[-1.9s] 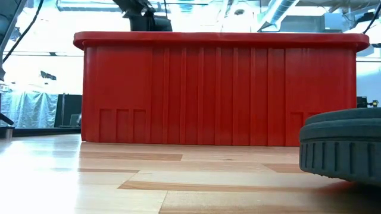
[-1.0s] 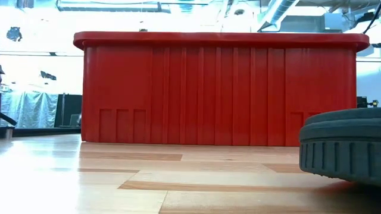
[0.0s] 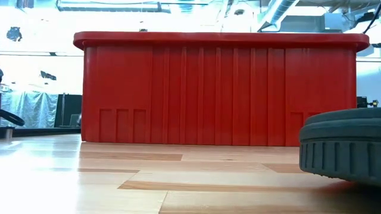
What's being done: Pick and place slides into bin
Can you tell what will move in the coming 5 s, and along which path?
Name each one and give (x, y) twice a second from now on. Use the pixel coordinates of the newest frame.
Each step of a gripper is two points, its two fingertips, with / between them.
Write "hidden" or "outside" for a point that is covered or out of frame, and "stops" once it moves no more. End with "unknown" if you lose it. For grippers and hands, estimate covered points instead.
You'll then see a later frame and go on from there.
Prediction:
black slide sandal: (355, 146) (355, 146) (355, 146) (355, 146) (355, 136) (357, 113) (338, 105) (333, 22) (296, 1) (258, 2) (242, 2)
robot's right gripper: outside outside outside outside outside outside outside outside (292, 7)/(292, 7) (254, 7)/(254, 7) (250, 3)/(250, 3)

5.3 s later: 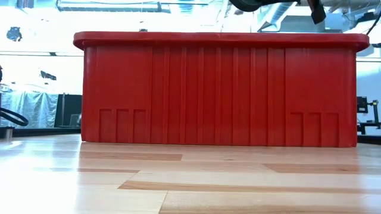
black slide sandal: (246, 1) (243, 0) (239, 1) (233, 5) (229, 8) (227, 8) (226, 7) (224, 7) (214, 3) (197, 6) (190, 18)
robot's right gripper: outside outside (248, 1)/(248, 1) (246, 12)/(246, 12) (245, 16)/(245, 16) (245, 17)/(245, 17) (244, 15)/(244, 15) (244, 15)/(244, 15) (243, 18)/(249, 24) (246, 1)/(252, 16) outside

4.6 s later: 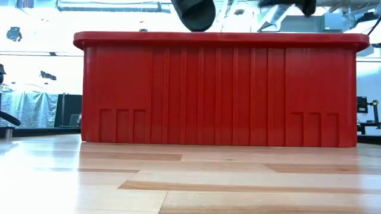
black slide sandal: (193, 7) (189, 21) (185, 34) hidden hidden hidden hidden hidden hidden hidden hidden
robot's left gripper: outside outside (177, 23)/(176, 21) (179, 43)/(179, 41) (183, 59)/(182, 57) (181, 79)/(181, 77) (179, 89)/(178, 87) (178, 95)/(178, 90) (178, 96)/(178, 91) (180, 97)/(179, 92) (180, 100)/(179, 95)

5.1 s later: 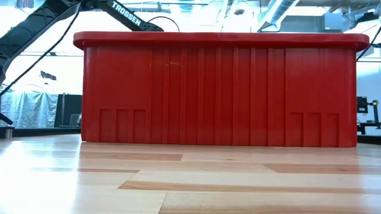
robot's left gripper: (180, 100)/(178, 95) (178, 102)/(177, 96) (177, 103)/(176, 98) (178, 104)/(177, 99) (177, 104)/(176, 100) (176, 105)/(176, 101) (175, 106)/(175, 103) (178, 78)/(179, 70) outside outside (95, 5)/outside

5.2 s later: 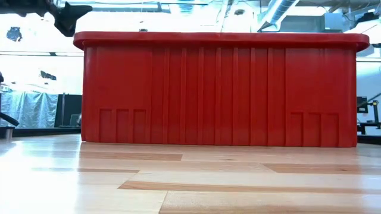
robot's left gripper: (91, 8)/outside (81, 17)/outside outside outside outside outside outside outside outside (12, 51)/outside (12, 54)/outside

